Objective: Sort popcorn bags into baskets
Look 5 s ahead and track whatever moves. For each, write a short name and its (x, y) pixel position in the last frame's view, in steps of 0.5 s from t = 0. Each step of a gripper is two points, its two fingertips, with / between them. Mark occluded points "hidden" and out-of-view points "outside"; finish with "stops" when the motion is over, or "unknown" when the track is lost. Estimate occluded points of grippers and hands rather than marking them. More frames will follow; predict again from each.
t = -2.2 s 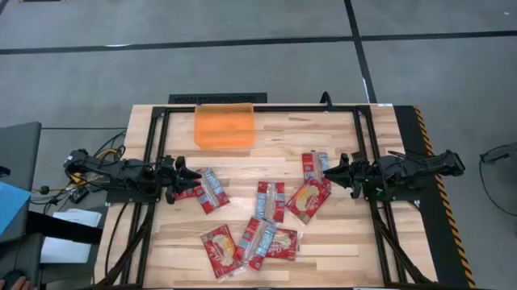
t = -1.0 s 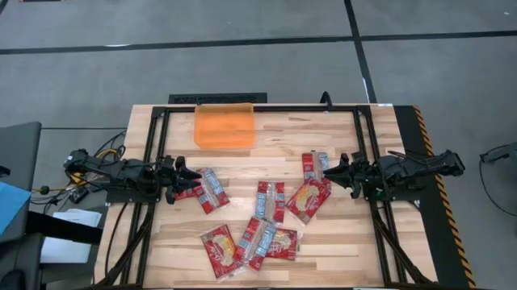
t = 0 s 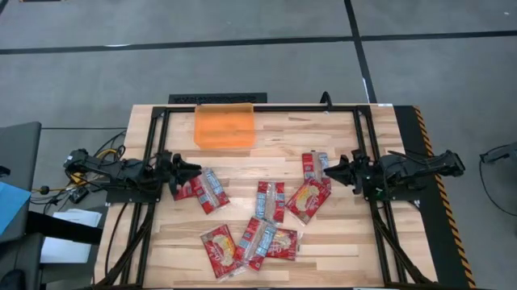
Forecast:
red popcorn bag: (317, 170) (317, 170) (317, 170) (317, 170) (317, 170) (317, 170) (315, 171) (308, 169) (290, 149) (256, 135) (223, 122)
robot's left gripper: (201, 167)/(200, 172) (195, 152)/(197, 154) (190, 143)/(188, 144) (193, 136)/(194, 139) (203, 144)/(203, 149) (204, 146)/(206, 152) (202, 143)/(205, 148) (201, 142)/(205, 147) (198, 139)/(203, 143) (194, 136)/(200, 139) (182, 127)/(188, 129)
robot's right gripper: (325, 172)/(323, 169) (325, 160)/(324, 158) (338, 140)/(338, 138) (329, 154)/(340, 151) (322, 161)/(335, 159) (316, 166)/(328, 164) (318, 168)/(325, 167) (316, 166)/(316, 166) (300, 137)/(300, 137) (264, 110)/(264, 110) (226, 106)/(227, 106)

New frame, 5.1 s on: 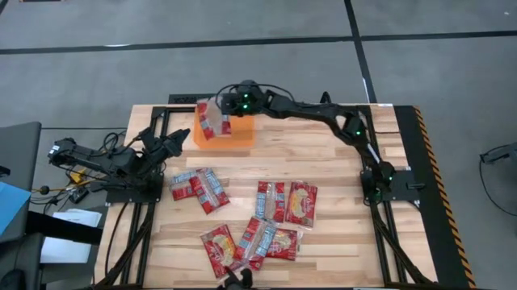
red popcorn bag: (214, 118) (218, 122) (223, 126) stops
robot's left gripper: (182, 127)/(188, 128) (183, 128)/(189, 129) (183, 128)/(189, 130) (178, 129)/(186, 129) (184, 141)/(188, 139) (183, 137)/(183, 137) (189, 138)/(189, 138) (185, 134)/(185, 134) (185, 136)/(185, 136) (196, 105)/(196, 105) (228, 114)/(228, 114)
robot's right gripper: (222, 110)/(222, 110) (221, 112)/(224, 112) (230, 115)/(234, 114) (238, 126)/(238, 125) (241, 121)/(241, 121) (243, 123)/(243, 123) (243, 117)/(243, 117) (240, 114)/(240, 114) (238, 124)/(239, 124) (243, 110)/(243, 110) (263, 110)/(263, 110)

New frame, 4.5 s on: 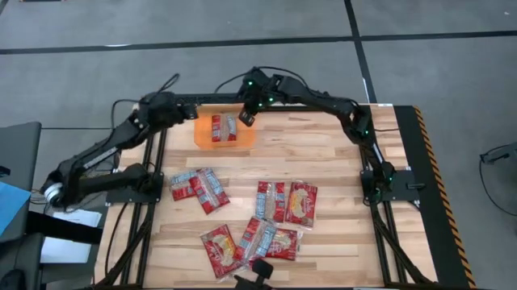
robot's left gripper: (196, 105)/(196, 105) (228, 114)/(228, 114) (233, 126)/(233, 126) (222, 128)/(222, 128) (239, 117)/(239, 117) (239, 127)/(239, 127) (223, 128)/(223, 128) (221, 120)/(221, 120) (208, 105)/(208, 105) (195, 105)/(203, 109) (200, 109)/(210, 114)
robot's right gripper: (243, 110)/(243, 110) (263, 110)/(263, 110) (270, 104)/(271, 104) (271, 103)/(271, 103) (272, 103)/(272, 103) (274, 101)/(274, 101) (275, 99)/(275, 99) (274, 101)/(274, 101) (287, 150)/(287, 149) (315, 195)/(321, 191) (307, 202)/(320, 203)

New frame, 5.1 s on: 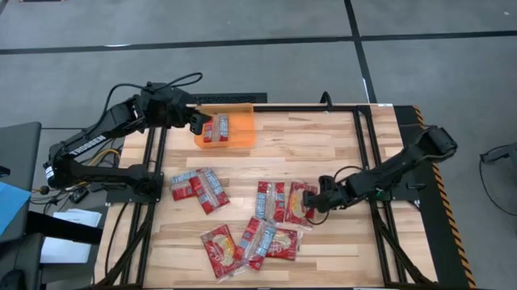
red popcorn bag with yellow picture: (301, 205) (297, 204) (292, 184) (266, 139) (247, 127) (241, 123) (240, 126) stops
red popcorn bag: (270, 201) (270, 201) (261, 197) (257, 193) stops
robot's left gripper: (201, 110)/(211, 115) (201, 111)/(211, 116) (199, 113)/(210, 119) (199, 113)/(209, 119) (198, 112)/(209, 118) (198, 112)/(209, 118) (195, 119)/(205, 125) (194, 166)/(205, 171) (195, 192)/(207, 189) (202, 203)/(214, 200) (212, 195)/(214, 195)
robot's right gripper: (305, 203)/(317, 205) (304, 203)/(307, 204) (300, 185)/(300, 185) (273, 138)/(274, 138) (242, 115)/(242, 115) (245, 118)/(247, 117) (246, 114)/(253, 111) (270, 97)/(276, 92) (286, 107)/(293, 100) stops

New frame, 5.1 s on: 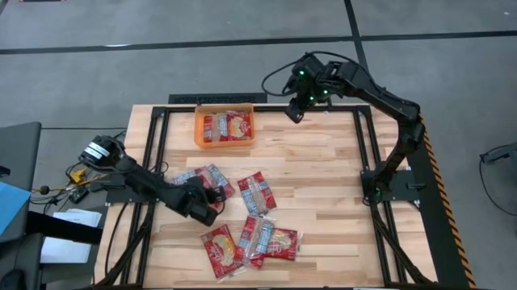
red popcorn bag: (215, 186) (225, 174) (226, 152) (228, 145) (230, 138) (232, 133) (233, 130) (231, 123) (222, 120) (214, 119) (216, 120)
robot's left gripper: (215, 195)/(216, 195) (226, 181)/(227, 181) (223, 155)/(223, 155) (231, 148)/(231, 148) (229, 145)/(230, 145) (231, 140)/(231, 140) (232, 138)/(233, 139) (219, 137)/(225, 139) (194, 127)/(201, 128) stops
robot's right gripper: (288, 110)/(292, 104) (268, 127)/(270, 123) (251, 130)/(253, 126) (235, 136)/(239, 132) (244, 126)/(248, 123) (238, 129)/(242, 126) (238, 127)/(240, 126) (239, 114)/(239, 114) (225, 112)/(225, 112) (213, 115)/(213, 115) (215, 116)/(216, 116)

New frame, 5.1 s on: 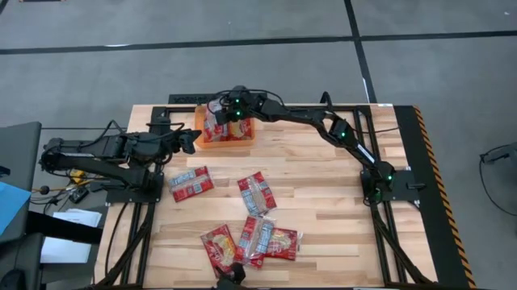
red popcorn bag: (191, 184) (191, 184) (191, 184) (191, 184) (191, 184) (191, 184) (197, 188) (208, 189) (219, 186) (221, 187) (226, 188)
robot's left gripper: (193, 128)/(201, 129) (193, 128)/(201, 129) (194, 129)/(202, 131) (194, 139)/(202, 142) (191, 167)/(201, 171) (186, 175)/(197, 182) (188, 184)/(198, 189) (196, 186)/(196, 186) (217, 170)/(217, 170) (220, 170)/(225, 176) (218, 178)/(226, 189)
robot's right gripper: (215, 117)/(218, 116) (217, 120)/(223, 118) (219, 124)/(224, 120) (225, 124)/(229, 119) (250, 113)/(252, 106) (267, 114)/(269, 104) (268, 124)/(269, 114) (272, 130)/(274, 122) (281, 125)/(282, 118) (320, 112)/(323, 104) (338, 114)/(342, 106)

